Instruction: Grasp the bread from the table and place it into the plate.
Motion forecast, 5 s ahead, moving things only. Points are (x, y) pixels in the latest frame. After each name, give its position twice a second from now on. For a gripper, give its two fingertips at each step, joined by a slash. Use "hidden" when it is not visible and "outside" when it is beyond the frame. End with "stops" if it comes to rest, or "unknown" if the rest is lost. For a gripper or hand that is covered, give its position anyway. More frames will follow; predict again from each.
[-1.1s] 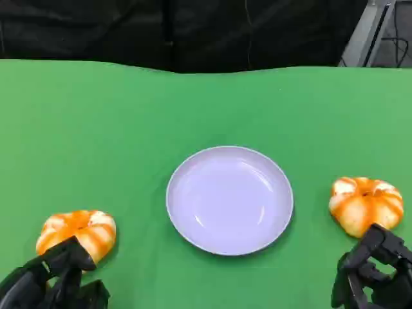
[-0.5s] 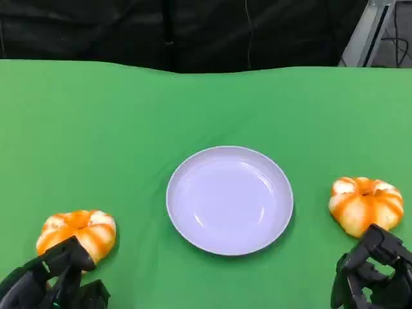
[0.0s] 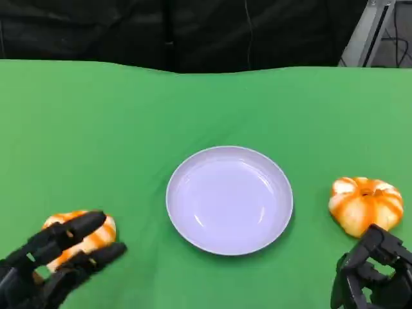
orange-striped round bread: (76, 241) (76, 241) (77, 242) (78, 242) (80, 242) (84, 241) (95, 228) (110, 211) (130, 204) (168, 199) (206, 193)
left gripper: (82, 256)/(104, 216) (88, 268)/(101, 197) (90, 280)/(97, 199) (88, 285)/(96, 218) (90, 277)/(97, 220) (93, 272)/(98, 225) (103, 259)/(106, 214) (116, 243)/(120, 196) (135, 237)/(141, 190) (171, 230)/(181, 184) (207, 223)/(220, 179)

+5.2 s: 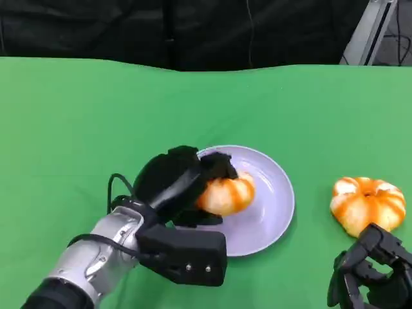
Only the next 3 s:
orange-striped round bread: (221, 191) (216, 210) (214, 213) stops
left gripper: (221, 220)/(236, 176) (214, 232)/(233, 167) (215, 238)/(237, 180) (160, 268)/(177, 256) (98, 289)/(108, 285) (82, 285)/(89, 279) (77, 276)/(82, 268)

